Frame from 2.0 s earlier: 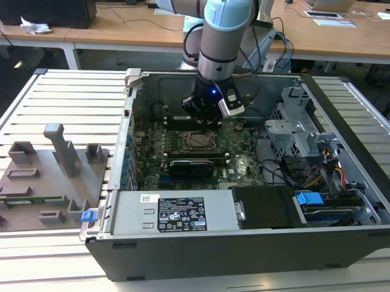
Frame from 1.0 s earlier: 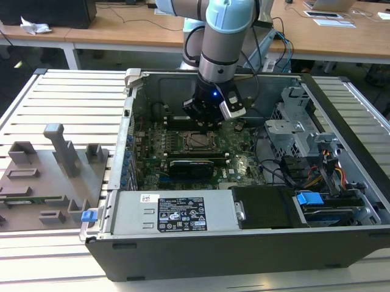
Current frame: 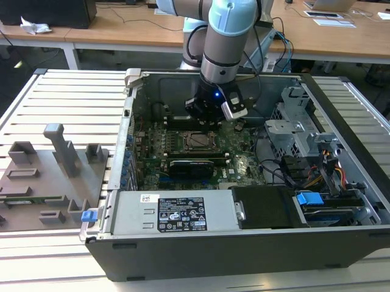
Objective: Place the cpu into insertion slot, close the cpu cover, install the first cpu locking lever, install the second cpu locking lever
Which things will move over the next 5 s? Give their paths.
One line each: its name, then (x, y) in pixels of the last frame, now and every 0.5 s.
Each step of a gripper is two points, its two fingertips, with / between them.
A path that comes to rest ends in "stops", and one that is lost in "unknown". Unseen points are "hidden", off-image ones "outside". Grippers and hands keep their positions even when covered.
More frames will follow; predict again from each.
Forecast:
gripper: (205, 130)/(205, 130) (205, 129)/(205, 129) (206, 136)/(206, 136) (207, 135)/(207, 135) (208, 128)/(208, 128) (208, 128)/(208, 128) (210, 128)/(210, 128) (221, 130)/(220, 130) (220, 135)/(220, 135) (208, 143)/(208, 143) (197, 147)/(197, 147)

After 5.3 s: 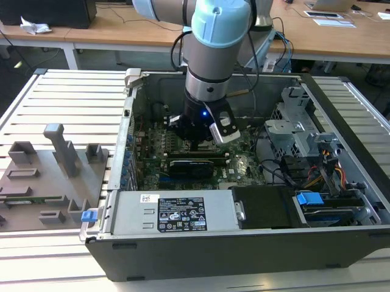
gripper: (194, 149)/(194, 149) (189, 150)/(189, 150) (185, 151)/(185, 151) (182, 151)/(182, 151) (181, 150)/(181, 150) (181, 146)/(181, 146) (186, 143)/(185, 143) (192, 144)/(191, 144) (198, 142)/(198, 142) (199, 135)/(199, 135) (200, 128)/(200, 128)

